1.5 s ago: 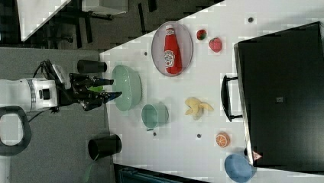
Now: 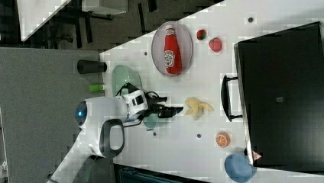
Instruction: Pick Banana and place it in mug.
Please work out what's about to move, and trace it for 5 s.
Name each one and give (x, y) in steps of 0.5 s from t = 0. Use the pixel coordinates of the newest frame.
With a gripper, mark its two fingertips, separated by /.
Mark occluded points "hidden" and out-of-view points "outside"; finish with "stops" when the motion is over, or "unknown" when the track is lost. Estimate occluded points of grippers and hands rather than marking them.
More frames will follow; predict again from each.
peeled yellow banana: (196, 108) (196, 108) (197, 104) (187, 105) (164, 107) (100, 110) (114, 116) (136, 121) (147, 121) (152, 120) (152, 120)
black two-finger gripper: (167, 99)/(183, 108) (185, 102)/(200, 108) (193, 101)/(202, 104) (184, 103)/(191, 105) (161, 105)/(168, 108) (94, 108)/(101, 112) (109, 113)/(115, 118) (132, 118)/(138, 123) (130, 113)/(138, 123) (123, 108)/(133, 122) (118, 107)/(128, 126)

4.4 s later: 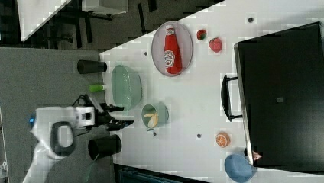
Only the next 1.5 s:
black two-finger gripper: (124, 108)/(134, 122) (119, 107)/(129, 125) (114, 106)/(124, 128) (109, 106)/(120, 131)

